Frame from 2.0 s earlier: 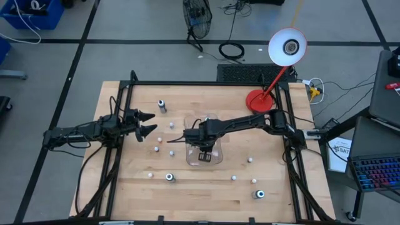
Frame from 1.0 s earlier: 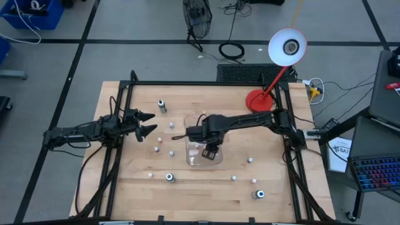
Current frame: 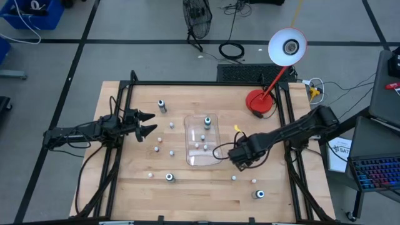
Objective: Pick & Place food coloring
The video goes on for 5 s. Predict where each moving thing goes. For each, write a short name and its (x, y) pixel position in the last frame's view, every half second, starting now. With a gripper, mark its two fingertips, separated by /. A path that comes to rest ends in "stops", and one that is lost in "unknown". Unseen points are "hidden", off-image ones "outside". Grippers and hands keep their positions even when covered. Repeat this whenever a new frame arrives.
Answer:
robot's right gripper: (248, 158)/(253, 155) (248, 161)/(252, 158) (247, 162)/(251, 159) (244, 156)/(246, 154) (213, 136)/(214, 134) (207, 136)/(207, 133) (210, 138)/(210, 136) (208, 139)/(208, 137) (208, 143)/(208, 137) (208, 140)/(209, 135) (220, 166)/(221, 160)

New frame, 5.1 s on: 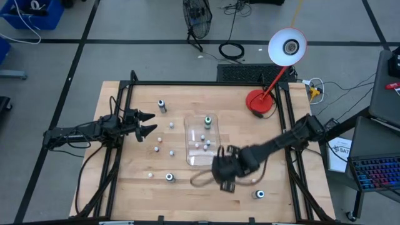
robot's right gripper: (223, 173)/(224, 167) (232, 177)/(233, 172) (235, 178)/(237, 173) (233, 179)/(234, 174) (232, 180)/(234, 175) (233, 178)/(233, 176) (230, 163)/(230, 161) (203, 142)/(203, 140) (196, 142)/(196, 140) (203, 148)/(202, 146) (203, 150)/(203, 148)

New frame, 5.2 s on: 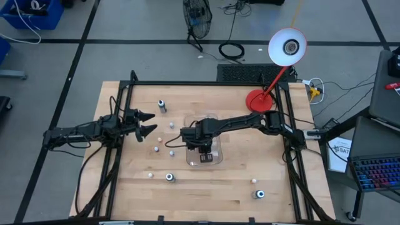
small red food coloring bottle: (253, 181) (253, 181) (253, 181) hidden hidden hidden hidden hidden hidden hidden (201, 142)
robot's right gripper: (203, 150)/(203, 148) (201, 150)/(202, 144) (229, 167)/(233, 161) (249, 181)/(254, 176) (250, 184)/(255, 179) (252, 182)/(256, 177) (252, 183)/(257, 178) (252, 183)/(256, 179) (250, 179)/(251, 178) (230, 161)/(231, 159) (204, 140)/(204, 138)

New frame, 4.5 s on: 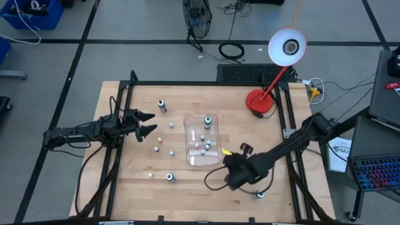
small red food coloring bottle: hidden (201, 142) (189, 128) hidden hidden hidden hidden (211, 136) stops
robot's right gripper: (230, 161)/(231, 159) (204, 140)/(204, 138) (191, 127)/(191, 125) (210, 134)/(210, 132) (210, 134)/(211, 133) (211, 136)/(212, 133) (210, 134)/(212, 131) (232, 160)/(234, 158) (259, 189)/(264, 187) (254, 196)/(262, 192) (255, 199)/(261, 196)

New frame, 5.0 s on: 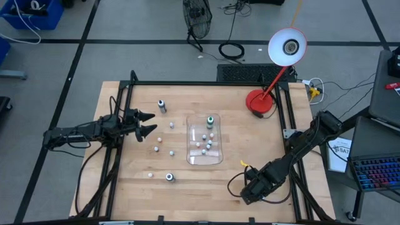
large blue food coloring bottle: hidden hidden hidden (208, 163) (198, 141) hidden hidden hidden hidden (220, 155) (220, 155)
robot's right gripper: (255, 199)/(261, 196) (253, 198)/(257, 195) (225, 181)/(226, 176) (208, 158)/(208, 152) (201, 144)/(202, 139) (213, 149)/(214, 144) (217, 152)/(218, 147) (218, 155)/(219, 150) (217, 157)/(219, 153) (220, 159)/(222, 154) (218, 161)/(221, 155)

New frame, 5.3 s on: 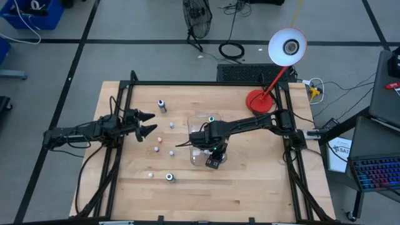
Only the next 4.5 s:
large blue food coloring bottle: (220, 156) (220, 157) (221, 158) (221, 157) (221, 153) (224, 155) (224, 154) hidden (252, 154) (254, 164)
robot's right gripper: (218, 161)/(220, 155) (217, 161)/(220, 155) (217, 162)/(220, 157) (217, 161)/(219, 156) (215, 157)/(218, 151) (219, 159)/(220, 154) (219, 155)/(220, 150) (221, 152)/(222, 146) (249, 155)/(252, 150) (252, 165)/(255, 161)

